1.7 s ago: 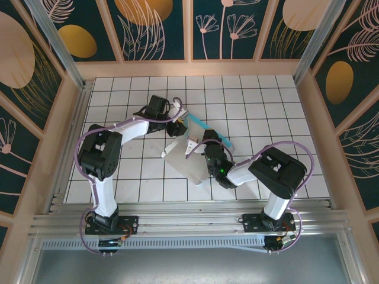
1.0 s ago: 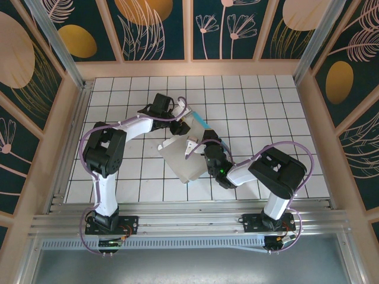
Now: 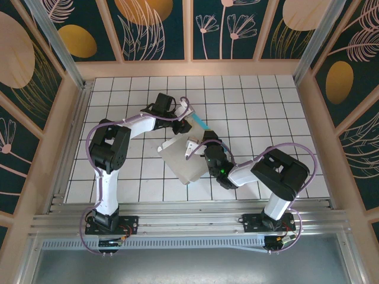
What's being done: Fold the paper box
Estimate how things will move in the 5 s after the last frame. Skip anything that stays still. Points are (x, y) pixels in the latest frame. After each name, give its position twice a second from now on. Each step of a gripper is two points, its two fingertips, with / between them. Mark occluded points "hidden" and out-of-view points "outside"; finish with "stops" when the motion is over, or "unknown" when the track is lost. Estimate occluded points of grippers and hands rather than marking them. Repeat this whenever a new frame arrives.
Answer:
robot's left gripper: (190, 124)/(192, 127) (190, 123)/(192, 125) (191, 124)/(191, 124) (191, 124)/(191, 124) (191, 125)/(191, 125) (188, 127)/(191, 130) (183, 116)/(189, 124) (162, 107)/(168, 113) (172, 117)/(176, 122) (181, 123)/(184, 127) (182, 126)/(183, 130)
robot's right gripper: (206, 132)/(207, 130) (199, 137)/(203, 128) (196, 124)/(211, 112) (207, 117)/(216, 117) (204, 125)/(210, 127) (202, 129)/(208, 130) (201, 130)/(207, 131) stops

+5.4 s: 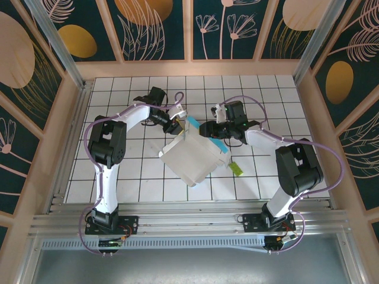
white and blue paper box: (195, 151) (192, 150) (188, 149) (186, 148) (185, 147) (185, 147) (188, 147) (197, 146) (204, 146) (200, 146) (195, 148)
robot's left gripper: (182, 128)/(183, 131) (185, 124)/(187, 127) (189, 125)/(190, 129) (192, 125)/(193, 127) (195, 122)/(196, 125) (196, 123)/(197, 125) (196, 123)/(197, 124) (197, 120)/(197, 120) (204, 119)/(204, 119) (202, 114)/(206, 119) (187, 102)/(195, 107)
robot's right gripper: (199, 132)/(205, 132) (199, 133)/(205, 134) (198, 133)/(205, 134) (200, 134)/(204, 135) (199, 134)/(204, 135) (199, 135)/(204, 135) (197, 133)/(205, 134) (211, 109)/(222, 112) (218, 120)/(224, 123) (214, 125)/(219, 127) (207, 129)/(212, 129)

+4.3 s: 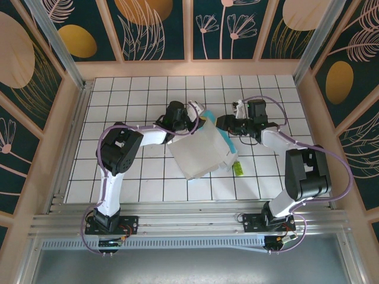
white and blue paper box: (202, 146) (197, 147) (191, 149) (187, 151) (189, 150) (195, 139) (196, 136) stops
robot's left gripper: (203, 116)/(205, 119) (195, 111)/(202, 118) (182, 90)/(189, 89) (176, 109)/(182, 107) (147, 101)/(156, 99) (141, 108)/(150, 106) (146, 108)/(155, 105) (159, 99)/(167, 97) (172, 107)/(179, 103) (174, 107)/(179, 105) (175, 108)/(179, 106)
robot's right gripper: (215, 124)/(220, 126) (211, 127)/(216, 129) (200, 131)/(206, 129) (193, 132)/(198, 129) (191, 129)/(193, 124) (193, 123)/(192, 116) (189, 123)/(190, 110) (196, 94)/(211, 87) (217, 101)/(225, 107) (216, 108)/(221, 112) (215, 111)/(220, 114)

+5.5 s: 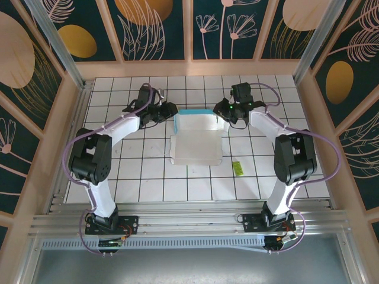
robot's right gripper: (215, 112)/(218, 114) (215, 114)/(220, 118) (222, 131)/(227, 135) (222, 130)/(227, 134) (223, 132)/(226, 134) (218, 131)/(220, 132) (213, 130)/(216, 132) (233, 123)/(245, 126) (228, 119)/(235, 119) (227, 123)/(231, 123) (226, 123)/(227, 123)

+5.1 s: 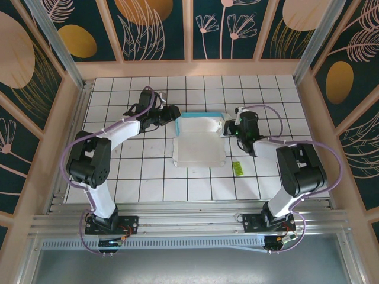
white and blue paper box: (201, 139) (200, 137) (200, 135) (200, 134) stops
robot's left gripper: (174, 117)/(180, 114) (159, 110)/(167, 107) (208, 140)/(208, 140) (222, 152)/(222, 152) (223, 152)/(223, 152) (223, 152)/(223, 152) (220, 150)/(221, 150) (199, 117)/(204, 116) (175, 90)/(182, 88) (180, 100)/(188, 98) (182, 104)/(187, 103)

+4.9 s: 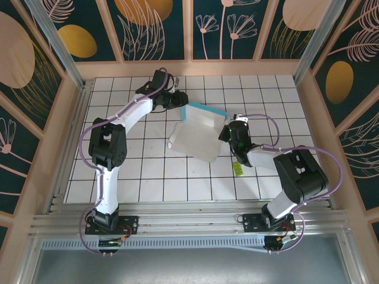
robot's left gripper: (182, 103)/(187, 102) (183, 106)/(187, 104) (182, 109)/(186, 107) stops
robot's right gripper: (226, 128)/(227, 128) (224, 126)/(225, 126) (219, 123)/(223, 125) (220, 135)/(228, 137) (228, 120)/(241, 119) (243, 127)/(251, 123) (232, 131)/(238, 126) (227, 129)/(231, 124) (228, 134)/(234, 123) (237, 126)/(241, 116) (230, 128)/(233, 118)

